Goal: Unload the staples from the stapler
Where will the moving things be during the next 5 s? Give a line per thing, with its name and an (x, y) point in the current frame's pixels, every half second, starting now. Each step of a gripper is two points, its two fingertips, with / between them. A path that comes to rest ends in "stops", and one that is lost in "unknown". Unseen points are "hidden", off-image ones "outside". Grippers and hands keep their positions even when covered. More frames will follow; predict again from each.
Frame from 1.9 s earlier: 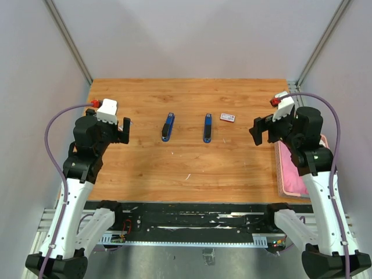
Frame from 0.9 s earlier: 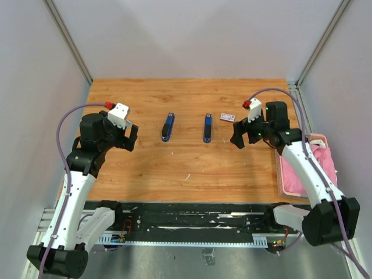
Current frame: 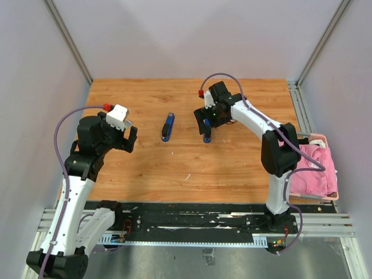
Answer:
blue and black stapler: (208, 128) (208, 128) (208, 130) (210, 139) (208, 151) (207, 152) (206, 152) (206, 152) (206, 152) (205, 153) (207, 151)
robot's left gripper: (116, 127)/(136, 136) (116, 127)/(136, 136) (116, 127)/(137, 136) (121, 127)/(140, 138) (145, 125)/(158, 141) (161, 127)/(171, 146) (187, 129)/(190, 149) (214, 144)/(208, 163) (218, 147)/(212, 163) (218, 154)/(216, 159) (219, 151)/(218, 156)
robot's right gripper: (201, 133)/(216, 126) (203, 134)/(215, 129) (209, 134)/(214, 132) (216, 144)/(219, 141) (215, 154)/(218, 150) (213, 158)/(218, 148) (226, 144)/(236, 132) (241, 144)/(253, 136) (242, 145)/(255, 137) (245, 143)/(258, 136) (245, 141)/(259, 136)

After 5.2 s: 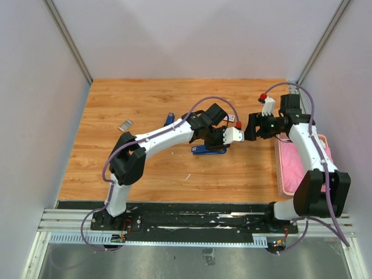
robot's right gripper: (242, 137)/(255, 135) (228, 132)/(234, 134) (224, 138)/(228, 140) (221, 141)/(224, 143) (218, 144)/(221, 145) (216, 146)/(218, 147) (217, 148)/(217, 148) (219, 148)/(219, 149) (217, 147)/(219, 148) (218, 147)/(221, 148) (223, 145)/(226, 146)

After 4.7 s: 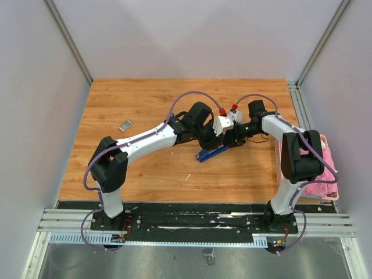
robot's left gripper: (216, 142)/(218, 148) (216, 142)/(218, 148) (216, 142)/(218, 147) (216, 142)/(218, 148) (215, 142)/(217, 148) (215, 142)/(217, 147) (216, 143)/(218, 149) (216, 143)/(218, 149) (215, 144)/(217, 149) (217, 143)/(221, 153) (221, 142)/(225, 154)
robot's right gripper: (219, 147)/(223, 147) (225, 143)/(228, 145) (231, 139)/(234, 141) (223, 138)/(226, 140) (221, 142)/(224, 143) (219, 144)/(222, 146) (218, 147)/(219, 148) stops

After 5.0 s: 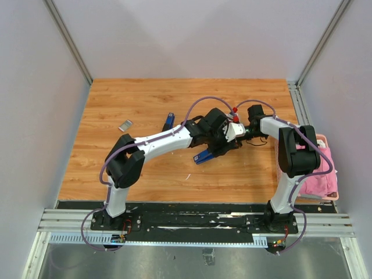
robot's left gripper: (221, 143)/(225, 154) (220, 144)/(222, 150) (213, 140)/(215, 146) (202, 140)/(204, 146) (187, 146)/(189, 151) (183, 149)/(185, 154) (182, 151)/(184, 156) (172, 154)/(174, 161) (174, 146)/(179, 163) (184, 144)/(188, 160) (189, 151)/(190, 165)
robot's right gripper: (217, 148)/(218, 149) (217, 148)/(218, 149) (221, 146)/(222, 147) (223, 145)/(224, 146) (223, 146)/(224, 147) (225, 146)/(226, 147) (226, 145)/(227, 146) (228, 145)/(229, 146) (229, 144)/(230, 145) (228, 144)/(229, 144) (228, 141)/(229, 142)

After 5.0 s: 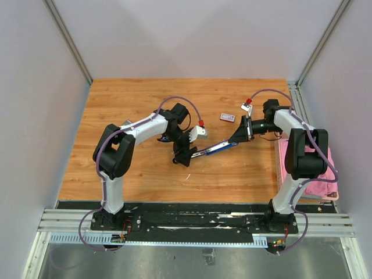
blue and black stapler: (206, 152) (208, 151) (208, 154) (205, 156) (204, 158) (205, 159) (205, 159) (205, 159) (204, 159) (200, 156) (195, 153)
silver strip of staples: (221, 145) (221, 144) (220, 147) (218, 148) (218, 150) (219, 150) (219, 150) (220, 150) (219, 152) (216, 151) (212, 150)
robot's left gripper: (188, 152)/(189, 166) (188, 158)/(188, 165) (190, 155)/(189, 166) (196, 154)/(195, 165) (203, 157)/(202, 164) (205, 159)/(204, 162) (206, 159)/(205, 164) (207, 161)/(206, 164) (206, 161)/(205, 164) (200, 158)/(201, 162) (196, 154)/(197, 158)
robot's right gripper: (229, 141)/(229, 141) (230, 139)/(230, 138) (229, 141)/(229, 141) (224, 143)/(225, 142) (225, 144)/(225, 143) (225, 144)/(225, 144) (225, 144)/(225, 144) (225, 144)/(225, 144) (225, 144)/(225, 144) (227, 144)/(230, 143) (238, 139)/(243, 137)

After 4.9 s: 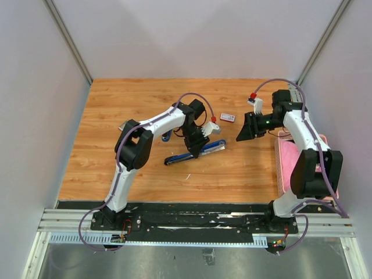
blue and black stapler: (195, 153) (196, 153) (196, 153) (196, 152) (197, 152) (196, 148) (193, 128) (170, 107) (160, 107) (158, 113) (158, 115)
robot's left gripper: (196, 154)/(198, 158) (197, 152)/(199, 157) (196, 148)/(197, 154) (196, 146)/(197, 152) (197, 147)/(197, 153) (195, 141)/(197, 146) (191, 126)/(195, 130) (170, 106)/(174, 108) (159, 106)/(163, 106) (158, 114)/(162, 113) (156, 115)/(160, 114)
robot's right gripper: (237, 139)/(242, 138) (246, 135)/(253, 132) (257, 131)/(266, 129) (260, 131)/(268, 129) (261, 131)/(268, 129) (260, 131)/(268, 129) (261, 131)/(268, 130) (260, 132)/(267, 130) (259, 132)/(267, 131) (254, 132)/(261, 130) (254, 133)/(260, 131)

